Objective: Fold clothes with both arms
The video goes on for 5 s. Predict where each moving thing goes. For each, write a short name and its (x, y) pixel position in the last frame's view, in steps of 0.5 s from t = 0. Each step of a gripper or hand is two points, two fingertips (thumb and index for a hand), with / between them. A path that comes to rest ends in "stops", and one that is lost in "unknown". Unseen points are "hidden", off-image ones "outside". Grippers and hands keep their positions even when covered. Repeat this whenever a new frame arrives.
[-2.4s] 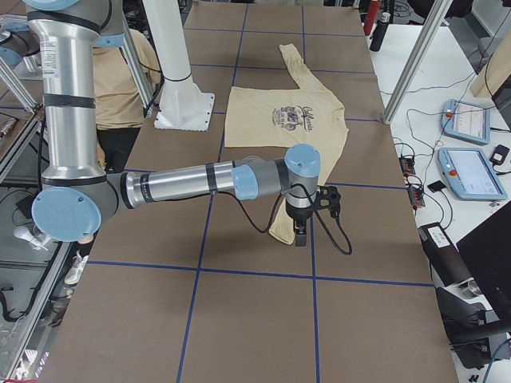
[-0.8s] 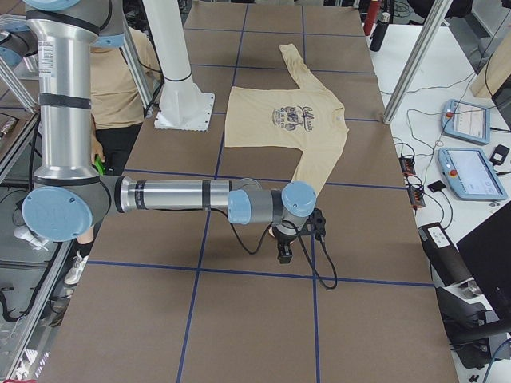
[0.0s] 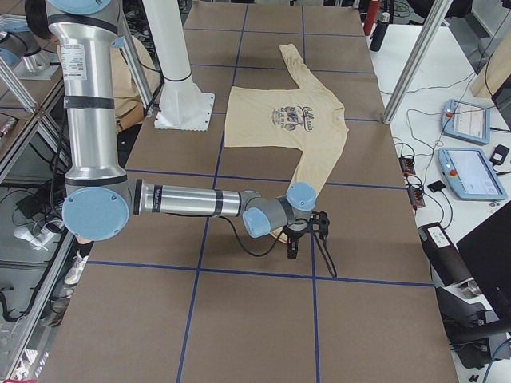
pale yellow long-sleeved shirt: (293, 128) (293, 128) (293, 128) (293, 128) (294, 127) (293, 124) (292, 120) (291, 117) stops
robot's left gripper: (295, 2)/(292, 6) (295, 2)/(292, 6) (295, 2)/(292, 6) (295, 2)/(292, 6) (296, 1)/(292, 5) (296, 1)/(293, 5) (296, 1)/(292, 5) (296, 1)/(292, 5) (296, 1)/(292, 5) (297, 6)/(294, 9) (298, 21)/(295, 26)
robot's right gripper: (291, 231)/(291, 254) (291, 231)/(291, 251) (291, 233)/(290, 250) (289, 241)/(289, 243) (294, 220)/(294, 220) (317, 164)/(317, 164) (326, 109)/(326, 109) (330, 79)/(330, 80) (324, 71)/(324, 71) (321, 63)/(320, 69) (328, 54)/(322, 69)

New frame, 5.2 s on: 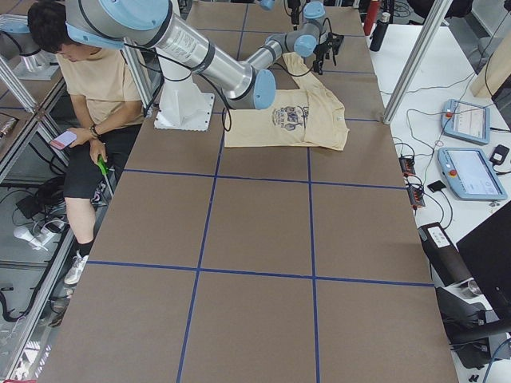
hand on the right: (68, 129)/(67, 147) (68, 129)/(67, 147) (69, 129)/(67, 146) (69, 129)/(67, 146) (69, 131)/(66, 145) (65, 135)/(67, 147) (61, 139)/(67, 149) (60, 140)/(68, 150) (62, 140)/(68, 150) (63, 138)/(67, 150) (65, 135)/(65, 149)
robot's left gripper: (298, 26)/(296, 31) (296, 37)/(294, 40) (295, 41)/(294, 45) (295, 43)/(294, 46) stops
robot's right gripper: (327, 61)/(321, 75) (321, 84)/(315, 99) (319, 97)/(312, 113) (317, 101)/(310, 117) stops

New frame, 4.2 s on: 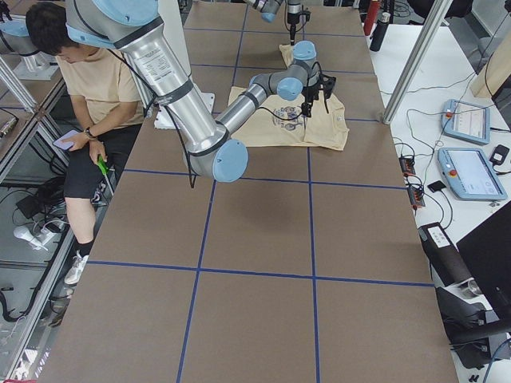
smartphone: (67, 140) (63, 141) (60, 142) (60, 141) (60, 142) (60, 142) (59, 141) (59, 140) (60, 141) (66, 143) (83, 139)
hand on the right: (62, 140)/(69, 150) (64, 137)/(66, 149) (66, 133)/(64, 148) (67, 133)/(64, 148) (67, 132)/(64, 148) (66, 133)/(63, 148) (66, 134)/(63, 147) (66, 136)/(62, 146) (64, 135)/(63, 148) (66, 132)/(71, 151) (83, 130)/(88, 148)
robot's left gripper: (293, 44)/(292, 46) (292, 45)/(292, 45) (295, 44)/(295, 44) (306, 48)/(306, 48) (309, 63)/(309, 63) (312, 82)/(312, 82) (311, 98)/(311, 98) (306, 110)/(308, 110) (304, 107)/(309, 108) (298, 79)/(300, 80) (296, 56)/(296, 58)
robot's right gripper: (316, 101)/(309, 117) (316, 101)/(309, 117) (317, 103)/(310, 119) (318, 121)/(313, 138) (320, 149)/(317, 167) (321, 159)/(319, 177) (320, 163)/(318, 181) (318, 169)/(316, 187) (316, 167)/(315, 185) (297, 144)/(292, 161) (259, 127)/(250, 142)

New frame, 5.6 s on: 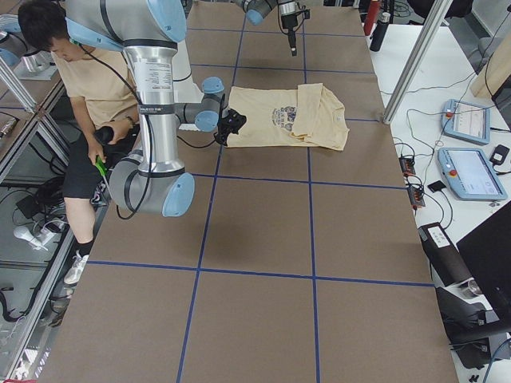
hand on the right: (104, 128)/(109, 144) outside outside outside outside outside (124, 135)/(123, 141) (100, 157)/(104, 165) (96, 124)/(97, 128) (92, 90)/(90, 90) (88, 57)/(82, 52)
robot's left gripper: (295, 55)/(295, 57) (295, 55)/(295, 57) (295, 55)/(295, 57) (295, 55)/(295, 57) (295, 55)/(295, 57) (294, 55)/(294, 57) (272, 66)/(275, 68) (242, 83)/(246, 86) (233, 87)/(236, 91) stops
robot's right gripper: (236, 135)/(226, 146) (234, 138)/(224, 148) (234, 140)/(224, 150) (232, 140)/(222, 149) (229, 144)/(225, 147) (226, 145)/(226, 145) stops

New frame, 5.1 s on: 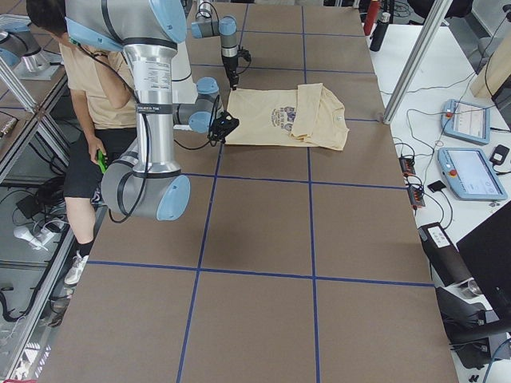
pale yellow long-sleeved shirt: (287, 117) (287, 117) (287, 117) (283, 117) (280, 117) (279, 117) (288, 117) (297, 117) (305, 117) stops
green-handled reacher stick: (105, 170) (105, 170) (104, 170) (100, 162) (97, 155) (94, 149) (97, 150) (99, 152) stops
hand on the left: (105, 154)/(97, 164) (105, 154)/(97, 164) (104, 154)/(97, 163) (99, 146)/(95, 158) (94, 139)/(93, 152) (91, 135)/(92, 149) (93, 145)/(93, 156) (95, 154)/(95, 163) (97, 163)/(96, 170) (98, 165)/(96, 172) (99, 166)/(96, 175)
hand on the right: (88, 53)/(81, 48) (85, 51)/(79, 46) (83, 51)/(78, 45) (89, 88)/(85, 88) (95, 126)/(91, 130) (99, 157)/(97, 164) (99, 162)/(97, 169) (98, 166)/(97, 173) (98, 171)/(97, 177) stops
robot's left gripper: (233, 88)/(235, 91) (233, 89)/(235, 92) (233, 89)/(234, 91) (233, 90)/(233, 90) (226, 84)/(226, 84) (233, 76)/(233, 76) (278, 74)/(278, 74) (305, 76)/(305, 76) (317, 82)/(317, 82) (325, 85)/(325, 85) (325, 86)/(325, 86)
robot's right gripper: (224, 142)/(224, 143) (224, 142)/(224, 142) (224, 142)/(223, 142) (223, 139)/(223, 139) (214, 134)/(214, 134) (222, 130)/(222, 130) (271, 131)/(271, 131) (307, 132)/(307, 132) (324, 142)/(324, 142) (327, 149)/(327, 149) (329, 146)/(327, 148)

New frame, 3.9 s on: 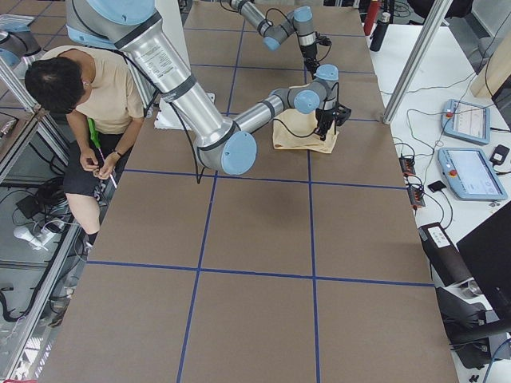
pale yellow long-sleeved shirt: (305, 117) (306, 118) (306, 119) (307, 119) (307, 119) (307, 119) (307, 119) (307, 119) (307, 119) (306, 118) (281, 126)
hand on the left: (97, 163)/(96, 169) (98, 164)/(96, 172) (99, 166)/(96, 174) (68, 135)/(64, 139) (31, 99)/(28, 97) (53, 123)/(50, 125) (75, 148)/(72, 152) (92, 167)/(89, 174) (96, 170)/(94, 178) (97, 168)/(96, 176) (93, 152)/(94, 160)
robot's left gripper: (315, 81)/(315, 81) (325, 85)/(325, 85) (325, 86)/(325, 86) (326, 82)/(328, 83) (321, 71)/(323, 71) (323, 66)/(325, 67) (324, 65)/(326, 66) (324, 64)/(326, 64) (324, 63)/(326, 64) (323, 62)/(325, 62) (314, 59)/(316, 60)
robot's right gripper: (323, 140)/(323, 141) (327, 148)/(327, 148) (328, 147)/(327, 149) (334, 135)/(327, 144) (318, 128)/(310, 139) (294, 129)/(283, 139) (284, 137)/(274, 146) (283, 141)/(274, 149) (279, 145)/(279, 146) (276, 140)/(276, 140) (236, 140)/(235, 140)

